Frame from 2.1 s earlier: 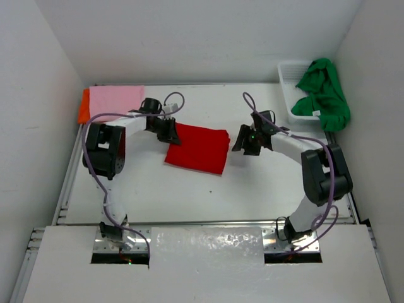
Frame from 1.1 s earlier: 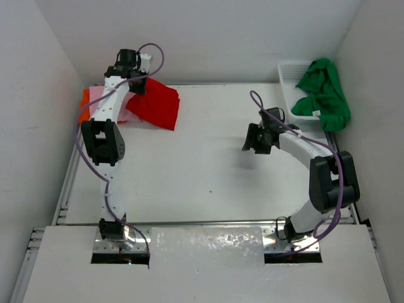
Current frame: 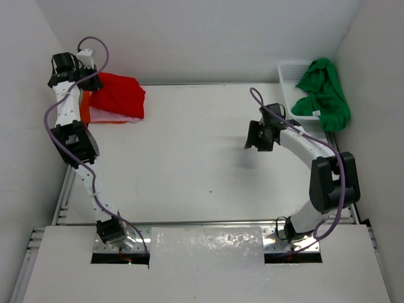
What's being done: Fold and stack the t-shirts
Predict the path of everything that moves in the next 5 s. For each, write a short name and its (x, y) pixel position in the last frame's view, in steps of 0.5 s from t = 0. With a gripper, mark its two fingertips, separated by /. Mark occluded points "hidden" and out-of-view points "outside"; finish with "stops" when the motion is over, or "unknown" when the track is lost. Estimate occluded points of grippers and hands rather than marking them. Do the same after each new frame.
red t-shirt: (116, 95) (111, 102) stops
robot's left gripper: (101, 86)/(103, 86) (84, 99)/(92, 100) (72, 100)/(89, 98) (87, 91)/(89, 91) (83, 107)/(88, 107) (83, 106)/(97, 102) (111, 99)/(126, 102) (118, 115)/(132, 116) (117, 110)/(131, 112) (112, 108)/(127, 111) (114, 115)/(129, 118)
robot's right gripper: (246, 147)/(257, 149) (245, 143)/(256, 146) (244, 144)/(255, 146) (244, 144)/(255, 146) (244, 144)/(255, 146) (244, 143)/(255, 145) (257, 119)/(272, 121) (303, 78)/(311, 82) (307, 101)/(327, 104) (309, 104)/(309, 104) (316, 83)/(316, 83)

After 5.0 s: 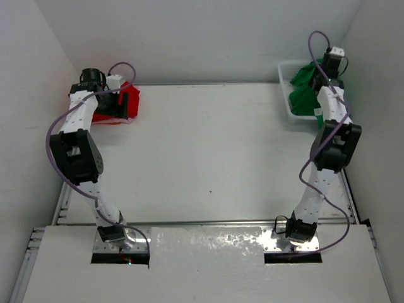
green t-shirt: (318, 94) (314, 95) (276, 84) (225, 125) (201, 152) (200, 151) (201, 148) (203, 140) (204, 142) (205, 145) (206, 146)
robot's left gripper: (114, 115)/(129, 118) (115, 111)/(130, 115) (110, 91)/(126, 96) (106, 96)/(124, 101) (131, 126)/(137, 128) (151, 117)/(162, 122) (161, 117)/(173, 121) (162, 154)/(163, 155) (196, 163)/(198, 183) (170, 133)/(170, 134) (165, 144)/(167, 146)
robot's right gripper: (316, 83)/(316, 83) (323, 62)/(323, 62) outside (215, 58)/(215, 58) (223, 131)/(235, 130) (211, 161)/(220, 159) (215, 162)/(220, 161) (223, 126)/(224, 126) (222, 110)/(239, 109) (232, 153)/(239, 152) (210, 179)/(226, 175)

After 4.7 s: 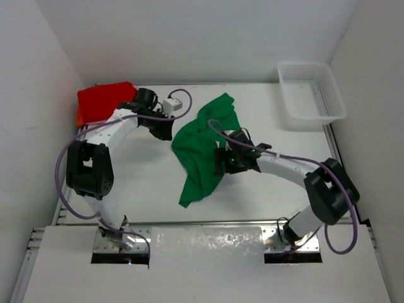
green t-shirt: (206, 146) (206, 146) (206, 146) (203, 140) (205, 140) (223, 171) (222, 172) (223, 170) (224, 148) (214, 99) (210, 86)
robot's left gripper: (170, 137)/(172, 139) (160, 142)/(163, 144) (139, 138)/(142, 139) (139, 136)/(142, 137) (131, 115)/(139, 118) (193, 150)/(197, 162) (204, 193)/(201, 209) (195, 197)/(195, 206) (188, 142)/(188, 143) (129, 31)/(131, 32) (142, 61)/(143, 63)
robot's right gripper: (216, 173)/(231, 170) (199, 186)/(211, 176) (183, 198)/(188, 187) (181, 167)/(182, 166) (239, 97)/(239, 97) (267, 134)/(267, 134) (265, 140)/(265, 140) (265, 142)/(266, 142) (269, 126)/(269, 126) (294, 15)/(294, 15) (288, 45)/(289, 45)

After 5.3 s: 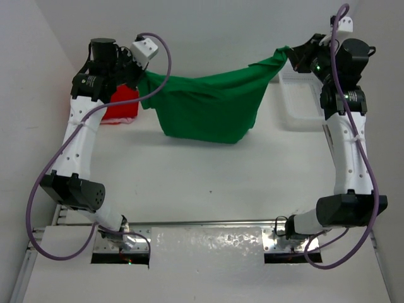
green t-shirt: (210, 101) (131, 69) (116, 96) (214, 123) (218, 124) (220, 129) (234, 162) (234, 162) (235, 163) stops
robot's left gripper: (143, 73)/(144, 74) outside (185, 59)/(186, 60) (236, 100)/(247, 121) (148, 74)/(169, 81) (151, 104)/(170, 108) (159, 128)/(176, 130) (161, 140)/(178, 142) (171, 142)/(184, 144) (181, 148)/(182, 148) (173, 143)/(189, 145)
robot's right gripper: (290, 49)/(290, 49) (230, 86)/(231, 85) (219, 136)/(219, 136) (252, 133)/(264, 135) (235, 127)/(247, 127) (226, 141)/(231, 139) (244, 168)/(255, 163) (201, 136)/(211, 132) (204, 145)/(211, 143) (208, 143)/(208, 143) (205, 145)/(207, 144)

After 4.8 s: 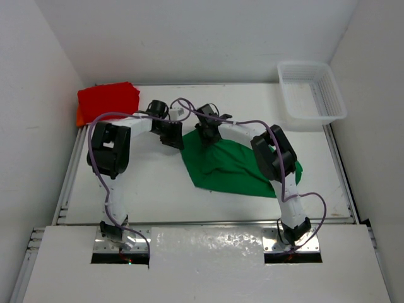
green t-shirt: (237, 165) (235, 165) (234, 167) (231, 160) (213, 84) (211, 82) (206, 132) (203, 138) (202, 134) (202, 131) (202, 128)
robot's left gripper: (179, 147)/(184, 148) (174, 142)/(189, 144) (180, 149)/(181, 149) (176, 151)/(177, 151) (143, 54)/(144, 54) (144, 76)/(145, 76) (138, 171)/(139, 172) (131, 174)/(132, 174) (134, 144)/(135, 144) (137, 136)/(138, 136) (118, 121)/(126, 122)
robot's right gripper: (205, 145)/(208, 144) (204, 146)/(206, 145) (205, 150)/(208, 149) (208, 153)/(208, 153) (282, 25)/(282, 25) (283, 95)/(283, 96) (258, 194)/(259, 194) (260, 195)/(260, 195) (255, 145)/(255, 145) (252, 127)/(252, 127) (251, 124)/(252, 124)

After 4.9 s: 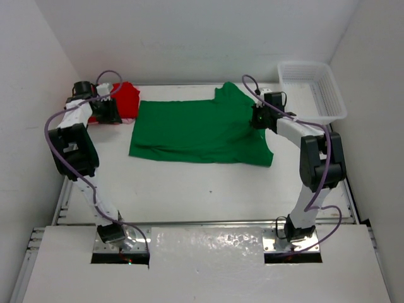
green t-shirt: (202, 128) (202, 128) (202, 129) (202, 133) (202, 138) (201, 141) (201, 133) (200, 128) stops
robot's left gripper: (119, 122)/(125, 122) (143, 138)/(147, 150) (138, 135)/(140, 143) (137, 141)/(138, 142) (125, 183)/(126, 184) (126, 172)/(127, 173) (127, 138)/(128, 139) (131, 137)/(132, 138) (125, 123)/(134, 130) (136, 153)/(141, 165) (132, 152)/(135, 158)
robot's right gripper: (252, 124)/(252, 124) (250, 128)/(251, 128) (250, 129)/(250, 129) (253, 133)/(253, 133) (255, 173)/(255, 173) (254, 169)/(254, 169) (249, 123)/(249, 123) (250, 119)/(251, 119) (246, 117)/(257, 116) (256, 151)/(268, 154) (258, 158)/(263, 159)

